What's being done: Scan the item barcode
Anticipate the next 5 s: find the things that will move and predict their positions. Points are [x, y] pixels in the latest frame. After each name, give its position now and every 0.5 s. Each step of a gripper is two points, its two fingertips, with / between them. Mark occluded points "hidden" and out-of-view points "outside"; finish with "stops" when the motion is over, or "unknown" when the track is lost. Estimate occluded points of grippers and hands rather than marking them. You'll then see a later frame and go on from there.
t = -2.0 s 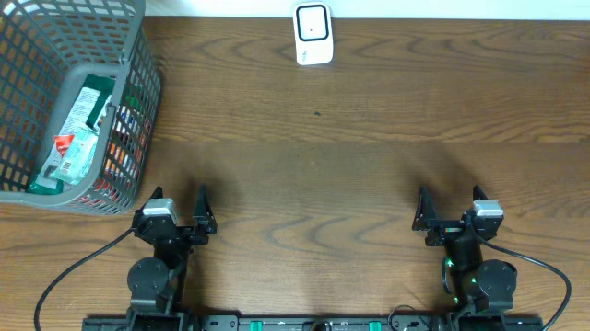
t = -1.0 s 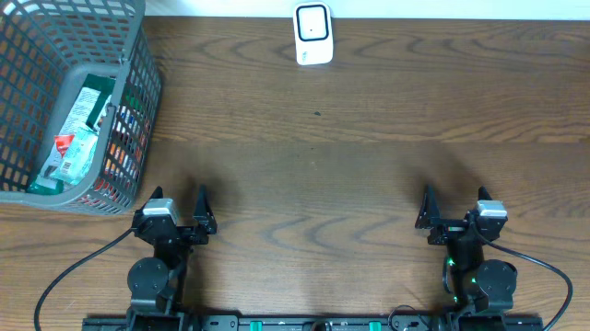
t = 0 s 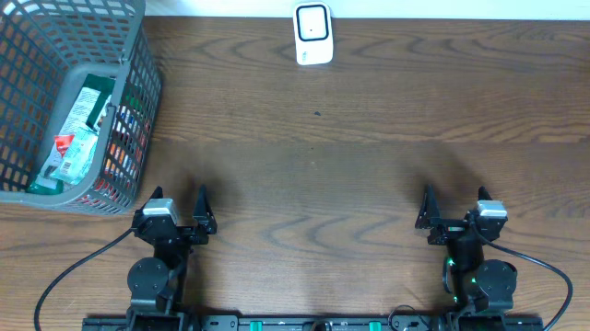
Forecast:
small jar with green lid: [127, 114] [127, 114] [127, 114] hidden [127, 114] hidden hidden hidden hidden hidden [103, 69]
light teal wipes pack: [78, 154] [78, 154] [78, 154] hidden [78, 154] [78, 154] [78, 154] [78, 154] [78, 154] [71, 133] [61, 100]
robot's left gripper: [162, 189]/[201, 186] [162, 189]/[202, 186] [178, 204]/[218, 207] [139, 180]/[202, 186] [25, 57]/[100, 43] [31, 94]/[83, 80] [63, 100]/[108, 89] [90, 121]/[129, 112] [106, 129]/[142, 123] [105, 120]/[131, 117] [7, 54]/[50, 44]

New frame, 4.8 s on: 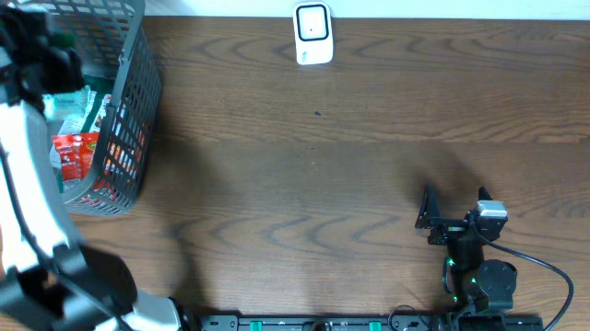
small jar with green lid: [59, 50] [168, 99] [277, 148] [326, 171] stops
robot's left gripper: [35, 64]/[73, 61] [111, 94]/[147, 84] [275, 150]/[305, 151] [318, 180]/[345, 184] [314, 176]/[353, 181] [305, 150]/[346, 158] [100, 47]/[158, 28] [11, 139]/[53, 104] [68, 163]/[106, 135] [77, 164]/[107, 136] [54, 142]/[84, 109]

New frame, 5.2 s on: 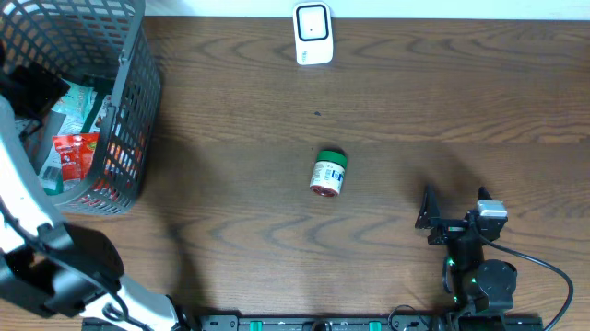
small orange pack: hidden hidden hidden hidden hidden hidden hidden hidden [22, 81] [85, 90] hidden
robot's left gripper: [25, 131]/[57, 94] [66, 167]/[94, 134] [98, 168]/[118, 144] [95, 154]/[113, 132] [103, 155]/[114, 141] [99, 150]/[111, 135] [99, 151]/[118, 129] [113, 137]/[119, 130] [49, 102]/[52, 98] [87, 109]/[92, 107] [242, 133]/[247, 133]

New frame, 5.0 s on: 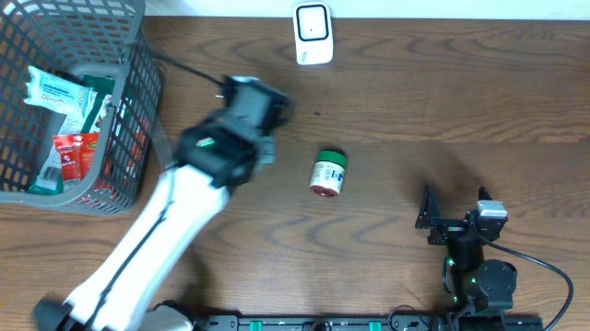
small orange pack: hidden [284, 153] hidden hidden hidden hidden [286, 167] stops
red snack pouch: [88, 164] [88, 164] [88, 164] [88, 164] [88, 164] [88, 164] [85, 163] [80, 160] [75, 157] [53, 97] [192, 131]
robot's left gripper: [242, 133]/[247, 133] [279, 158]/[283, 159] [278, 165]/[291, 169] [269, 159]/[296, 167] [163, 62]/[207, 55] outside/[29, 99] [49, 165]/[89, 138] [75, 184]/[112, 159] [81, 168]/[93, 159] [3, 89]/[20, 75] [199, 124]/[216, 119]

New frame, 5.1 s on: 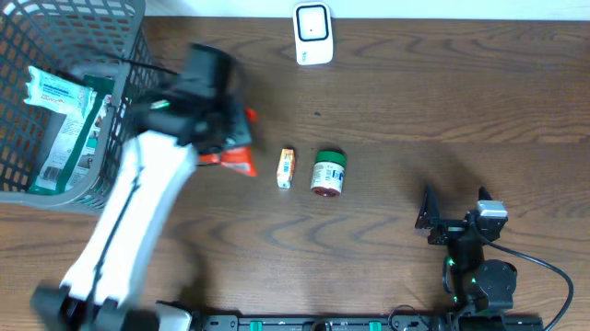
small orange pack: [286, 167] [286, 167] [286, 167] [286, 167] [286, 167] [286, 167] [286, 167] [289, 168] [302, 170] [310, 172] [310, 172]
red snack pouch: [229, 143] [249, 158] [247, 157] [248, 156] [249, 156] [249, 155] [256, 155] [265, 158] [277, 161] [283, 161] [283, 161]
robot's left gripper: [222, 136]/[238, 132] [242, 153]/[256, 150] [227, 149]/[257, 143] [245, 149]/[247, 149] [241, 156]/[258, 153] [214, 133]/[225, 132] [221, 153]/[230, 152] [231, 162]/[242, 160] [240, 166]/[253, 162] [225, 143]/[252, 137] [80, 39]/[126, 18]

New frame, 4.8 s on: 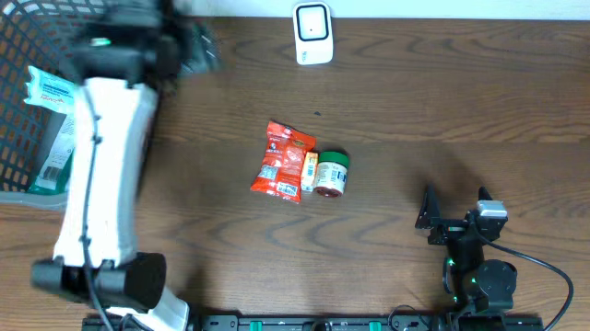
light teal wipes pack: [59, 93] [59, 93] [59, 93] [59, 93] [59, 93] [59, 93] [59, 93] [61, 92] [58, 88] [44, 80] [79, 99]
robot's left gripper: [159, 61]/[201, 49] [27, 66]/[67, 39] [49, 103]/[77, 74] [46, 104]/[69, 73] [56, 113]/[78, 83] [61, 106]/[74, 88] [65, 111]/[81, 89] [50, 108]/[74, 82] [59, 99]/[74, 82] [61, 88]/[63, 86] [48, 98]/[51, 95]

